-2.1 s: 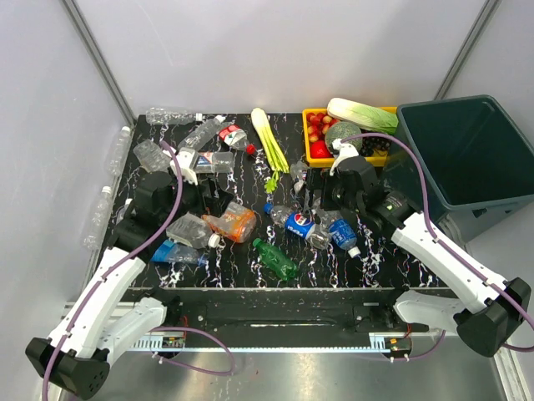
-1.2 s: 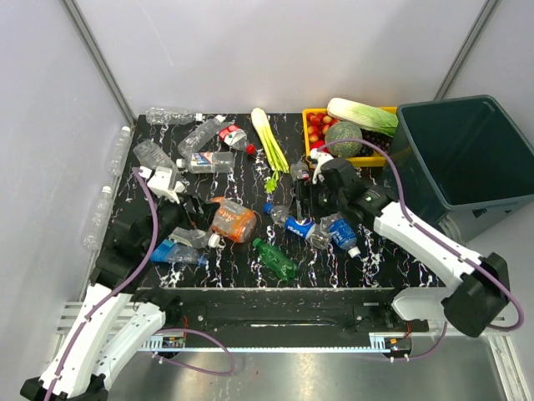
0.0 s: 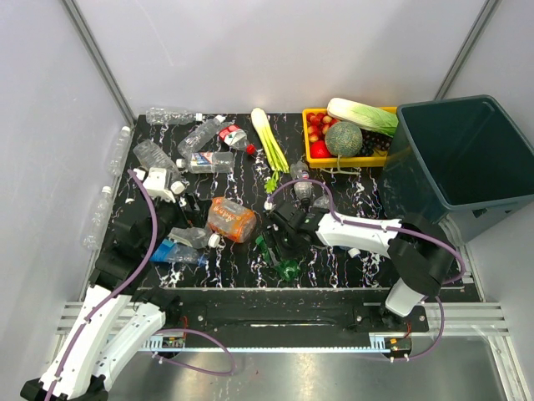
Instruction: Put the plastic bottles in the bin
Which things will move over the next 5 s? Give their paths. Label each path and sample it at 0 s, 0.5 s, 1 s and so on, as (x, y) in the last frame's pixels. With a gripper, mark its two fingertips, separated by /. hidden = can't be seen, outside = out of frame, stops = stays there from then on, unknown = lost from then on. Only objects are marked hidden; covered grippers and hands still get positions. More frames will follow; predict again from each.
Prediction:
green plastic bottle: (279, 259) (287, 211) (304, 164) (391, 113) (439, 104) (439, 109) hidden (449, 173) (438, 185) stops
robot's left gripper: (180, 195)/(210, 199) (179, 195)/(209, 199) (179, 195)/(209, 198) (179, 195)/(209, 198) (180, 195)/(210, 198) (180, 195)/(210, 198) (182, 197)/(212, 200) (185, 209)/(214, 213) stops
robot's right gripper: (273, 264)/(290, 257) (271, 246)/(287, 240) (297, 165)/(318, 161) (387, 104)/(413, 107) (427, 116)/(452, 122) (419, 130)/(449, 137) (386, 131)/(418, 134) (308, 174)/(334, 169) (287, 225)/(312, 214) (286, 224)/(310, 210) (287, 235)/(308, 223)

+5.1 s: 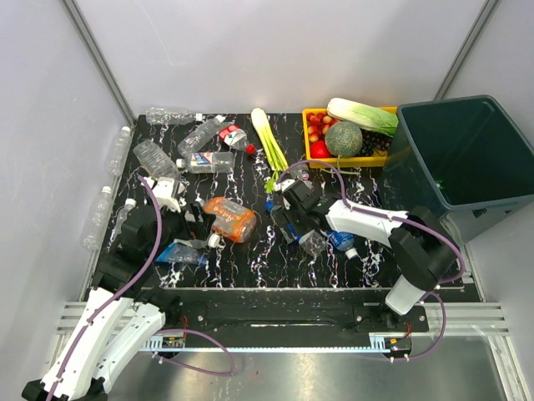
Pepsi bottle with blue cap: (296, 229) (291, 219) (308, 164) (387, 103) (455, 105) (451, 129) hidden hidden hidden (446, 190) (446, 190)
blue-label bottle with white cap: (335, 227) (325, 231) (319, 233) (317, 234) (320, 233) (322, 232) (321, 233) (321, 233) (321, 233) (321, 233) (317, 225)
robot's right gripper: (287, 236)/(307, 224) (286, 233)/(301, 226) (288, 181)/(304, 175) (389, 99)/(414, 101) (439, 117)/(464, 123) (426, 137)/(461, 145) (391, 123)/(426, 128) (303, 166)/(330, 159) (296, 213)/(322, 206) (303, 230)/(327, 220) (310, 231)/(326, 225)

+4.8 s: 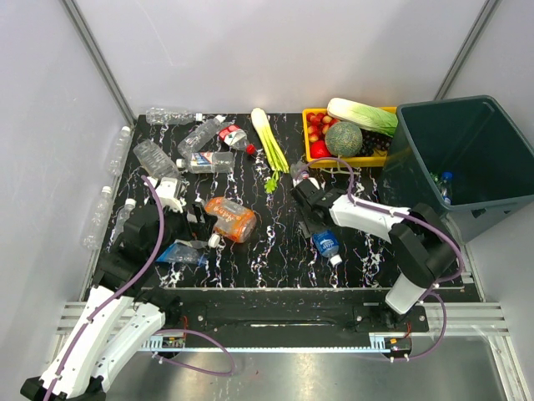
blue-label bottle with white cap: (320, 234) (312, 207) hidden (437, 92) (439, 115) (441, 163) hidden hidden (437, 185) stops
robot's right gripper: (311, 232)/(327, 226) (303, 217)/(320, 211) (319, 131)/(341, 124) (428, 75)/(459, 77) (423, 114)/(449, 116) (416, 127)/(452, 129) (383, 135)/(416, 136) (318, 161)/(341, 160) (297, 196)/(317, 195) (297, 201)/(313, 200) (302, 200)/(311, 199)

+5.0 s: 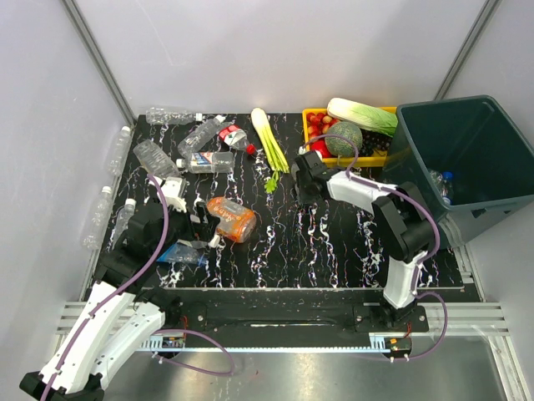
small clear bottle with dark label: (301, 182) (300, 156) (341, 99) (433, 82) (446, 104) hidden hidden hidden hidden hidden hidden
robot's left gripper: (191, 213)/(219, 218) (191, 213)/(219, 218) (191, 213)/(219, 218) (191, 213)/(219, 218) (191, 213)/(219, 218) (191, 213)/(219, 218) (190, 213)/(218, 218) (184, 212)/(213, 216) (172, 211)/(202, 212) stops
robot's right gripper: (302, 200)/(311, 199) (299, 177)/(309, 177) (333, 123)/(345, 124) (415, 110)/(429, 114) (429, 136)/(443, 141) (423, 141)/(447, 150) (364, 139)/(389, 141) (266, 184)/(292, 176) (235, 222)/(256, 208) (230, 225)/(249, 207) (229, 226)/(247, 207)

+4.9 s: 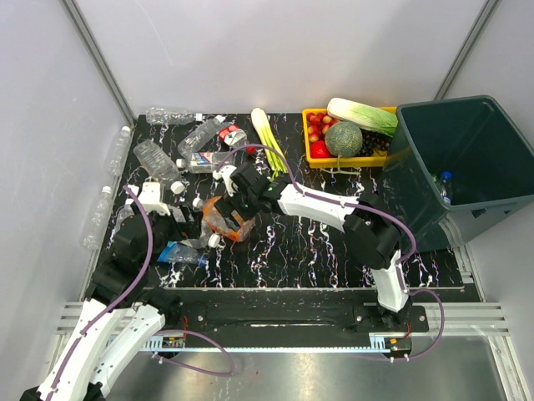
wide orange-label bottle: (227, 218) (226, 218) (258, 225) (279, 229) (280, 231) (280, 230) (280, 230) (280, 229) (280, 229) (282, 226) (276, 205)
robot's right gripper: (229, 226)/(247, 207) (231, 226)/(248, 207) (268, 245)/(289, 229) (279, 248)/(303, 234) (272, 235)/(298, 223) (274, 236)/(298, 222) (253, 205)/(272, 194) (254, 207)/(272, 196) (255, 206)/(270, 195) (260, 201)/(267, 195) (259, 177)/(268, 172)

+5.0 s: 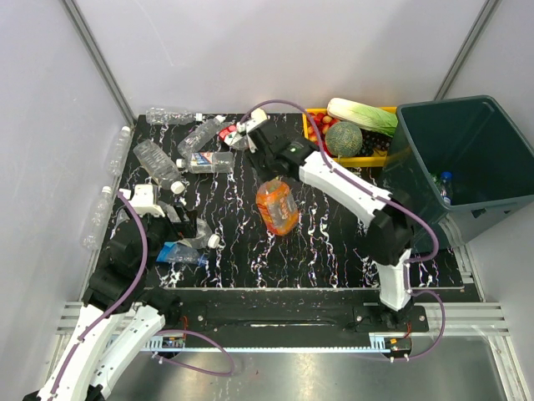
wide orange-label bottle: (276, 205) (301, 159) (344, 104) (431, 107) hidden hidden hidden hidden hidden hidden hidden
robot's left gripper: (164, 211)/(195, 210) (164, 211)/(195, 210) (166, 211)/(197, 210) (167, 211)/(198, 211) (168, 211)/(199, 211) (170, 216)/(201, 213) (170, 225)/(198, 212) (168, 231)/(191, 213) (172, 232)/(193, 213) (173, 234)/(193, 217) (168, 225)/(188, 206)
robot's right gripper: (259, 176)/(268, 171) (276, 148)/(286, 143) (344, 59)/(359, 57) (466, 43)/(486, 44) (459, 118)/(474, 119) (445, 123)/(481, 130) (394, 131)/(423, 132) (362, 156)/(395, 152) (360, 159)/(392, 154) stops

